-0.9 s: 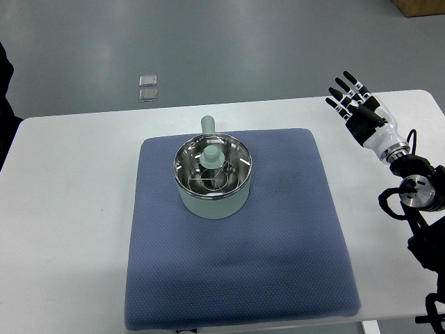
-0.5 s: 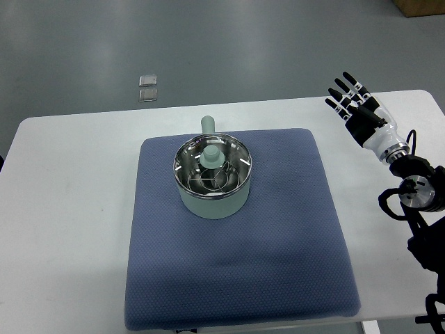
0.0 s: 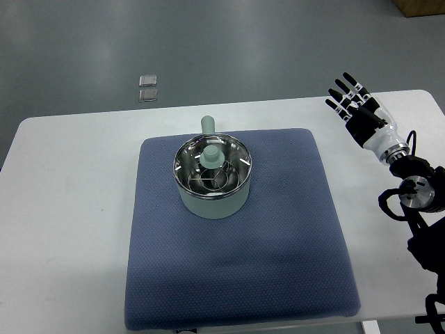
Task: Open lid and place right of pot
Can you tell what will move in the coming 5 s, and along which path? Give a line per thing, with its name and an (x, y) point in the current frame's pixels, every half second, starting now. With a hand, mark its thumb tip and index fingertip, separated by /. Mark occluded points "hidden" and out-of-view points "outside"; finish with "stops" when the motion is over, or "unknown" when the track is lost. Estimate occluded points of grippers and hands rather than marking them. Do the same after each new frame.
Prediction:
white and black robot hand: (349, 108)/(344, 74) (353, 104)/(348, 70) (333, 88)/(332, 51) (275, 79)/(255, 18) (224, 132)/(167, 98) (216, 156)/(173, 142) (217, 157)/(191, 152) (216, 153)/(196, 149) (221, 154)/(199, 149) (223, 157)/(201, 151) (221, 157)/(201, 153)

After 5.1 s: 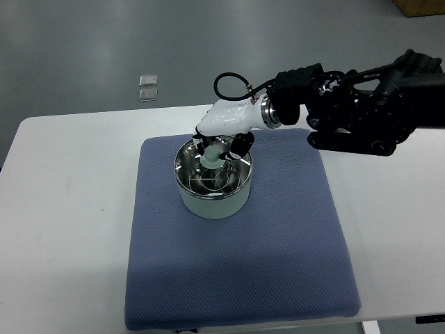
glass lid with green knob: (213, 164) (212, 165) (213, 165) (213, 163) (213, 161) (211, 152) (251, 129) (298, 151) (303, 174) stops
white and black robot hand: (220, 157)/(201, 153) (220, 158)/(200, 155) (220, 161)/(199, 158) (220, 159)/(201, 157) (219, 157)/(203, 155) (218, 146)/(202, 145) (259, 123)/(243, 120) (302, 146)/(290, 143) (305, 152)/(292, 146) (296, 98)/(282, 63) (322, 64)/(338, 20)

